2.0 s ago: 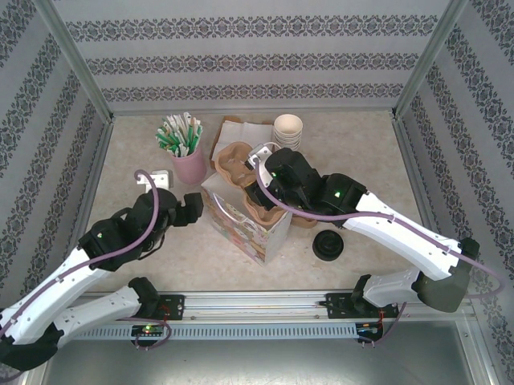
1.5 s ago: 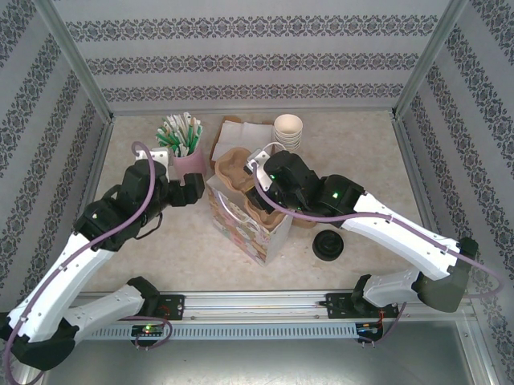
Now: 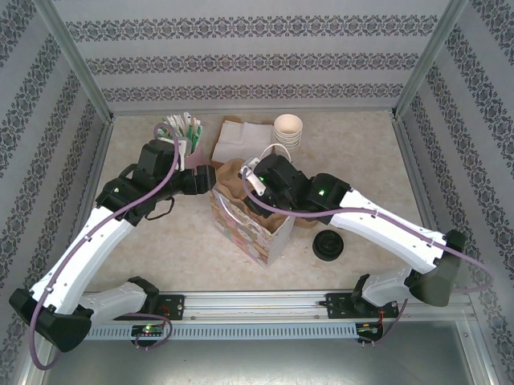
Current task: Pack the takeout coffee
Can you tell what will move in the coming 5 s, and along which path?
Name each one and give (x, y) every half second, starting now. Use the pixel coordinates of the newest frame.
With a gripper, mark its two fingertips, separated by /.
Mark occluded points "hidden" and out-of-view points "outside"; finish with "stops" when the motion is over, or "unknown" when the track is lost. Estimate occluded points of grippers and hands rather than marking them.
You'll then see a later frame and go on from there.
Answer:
patterned paper bag: (250, 217) (250, 217) (250, 217) (250, 215) (250, 215) (250, 214) (249, 213) (249, 211) (248, 210) (248, 209) (247, 206)
robot's left gripper: (187, 173)/(212, 174) (193, 175)/(212, 175) (197, 179)/(212, 179) (199, 179)/(213, 179) (200, 175)/(214, 173) (198, 175)/(212, 172) (199, 176)/(213, 174) (201, 179)/(214, 176) (199, 177)/(212, 174) (192, 175)/(206, 172) (190, 175)/(205, 172)
robot's right gripper: (249, 199)/(256, 192) (249, 199)/(256, 191) (249, 198)/(257, 191) (250, 198)/(257, 191) (251, 199)/(259, 192) (250, 202)/(257, 196) (246, 203)/(253, 196) (246, 206)/(253, 199) (247, 210)/(254, 204) (246, 214)/(253, 209) (244, 215)/(250, 209)

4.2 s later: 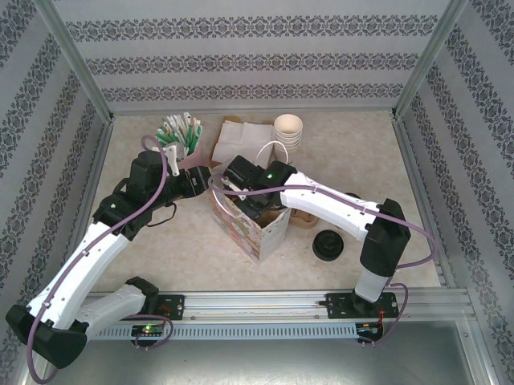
brown pulp cup carrier: (251, 202) (250, 205) hidden hidden hidden hidden (245, 213) stops
robot's left gripper: (197, 176)/(210, 173) (191, 174)/(205, 171) (189, 176)/(204, 172) (186, 177)/(200, 174) (184, 177)/(199, 174) (183, 177)/(198, 174) (185, 178)/(199, 174) (183, 177)/(199, 173) (177, 175)/(195, 171) stops
robot's right gripper: (247, 212)/(253, 206) (247, 214)/(253, 209) (243, 215)/(249, 210) (241, 220)/(249, 214) (241, 223)/(249, 217) (237, 223)/(250, 214) (232, 214)/(250, 201) (226, 191)/(246, 177) (245, 166)/(275, 149) (323, 160)/(357, 158) (332, 190)/(361, 198)

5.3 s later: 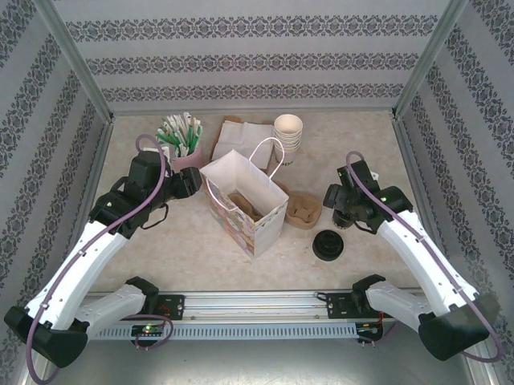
black lidded coffee cup: (348, 211) (348, 211) (348, 211) (348, 211) (348, 211) (348, 211) (346, 212) (345, 213) (343, 211) (336, 202) (322, 182)
robot's left gripper: (178, 178)/(197, 174) (178, 180)/(197, 177) (179, 182)/(197, 178) (179, 183)/(198, 179) (180, 183)/(198, 179) (181, 183)/(199, 180) (181, 183)/(200, 180) (183, 184)/(201, 180) (183, 184)/(201, 180) (167, 186)/(185, 180) (172, 198)/(186, 188)
robot's right gripper: (334, 198)/(362, 208) (344, 199)/(369, 212) (340, 198)/(365, 209) (340, 198)/(364, 209) (341, 199)/(363, 209) (340, 199)/(364, 209) (338, 199)/(363, 209) (336, 201)/(360, 210) (337, 201)/(358, 209) (336, 196)/(358, 203) (334, 175)/(356, 177)

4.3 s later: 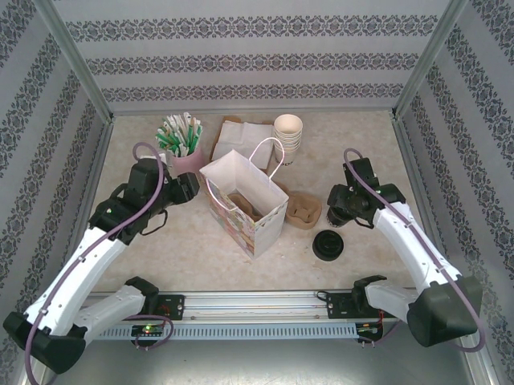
patterned paper bag: (244, 204) (244, 204) (244, 204) (245, 204) (246, 206) (248, 208) (251, 213) stops
black lidded coffee cup: (341, 210) (328, 190) (314, 171) (298, 161) (276, 167) (255, 174) (242, 182) (243, 193) (242, 197) stops
robot's left gripper: (176, 184)/(194, 180) (167, 194)/(182, 186) (178, 196)/(192, 185) (186, 196)/(200, 185) (191, 192)/(204, 182) (195, 195)/(208, 187) (197, 207)/(208, 198) (194, 209)/(206, 199) (182, 199)/(198, 191) stops
robot's right gripper: (336, 199)/(357, 207) (336, 185)/(359, 191) (316, 165)/(339, 162) (291, 163)/(313, 153) (254, 167)/(276, 155) (239, 171)/(259, 157) (238, 185)/(254, 171) (242, 203)/(251, 184) stops

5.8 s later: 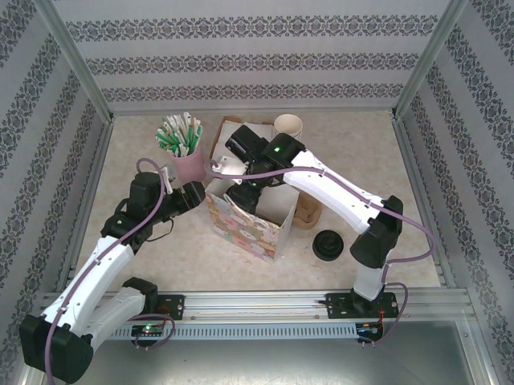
robot's left gripper: (190, 197)/(205, 190) (189, 195)/(205, 187) (187, 189)/(204, 182) (186, 197)/(202, 189) (190, 213)/(205, 205) (194, 219)/(208, 212) stops
robot's right gripper: (236, 205)/(244, 188) (237, 211)/(246, 194) (238, 210)/(248, 194) (239, 212)/(249, 196) (237, 216)/(247, 201) (232, 216)/(241, 201) (226, 215)/(236, 200) (230, 217)/(239, 201) stops

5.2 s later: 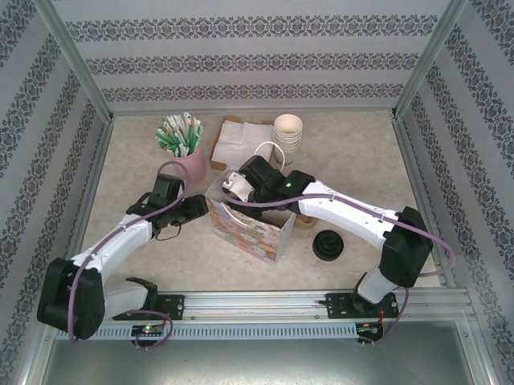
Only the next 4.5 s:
patterned paper bag: (250, 217) (250, 216) (251, 215) (253, 214) (258, 209) stops
black lidded coffee cup: (242, 207) (242, 197) (247, 186) (251, 179) (253, 173) (253, 169) (254, 167) stops
robot's left gripper: (191, 213)/(207, 207) (179, 186)/(198, 181) (190, 170)/(207, 176) (209, 153)/(224, 180) (232, 158)/(239, 196) (230, 149)/(240, 187) (242, 152)/(249, 190) (244, 155)/(250, 189) stops
robot's right gripper: (233, 217)/(243, 201) (237, 201)/(249, 185) (243, 189)/(258, 173) (247, 181)/(263, 166) (251, 176)/(267, 161) (251, 172)/(267, 157) stops

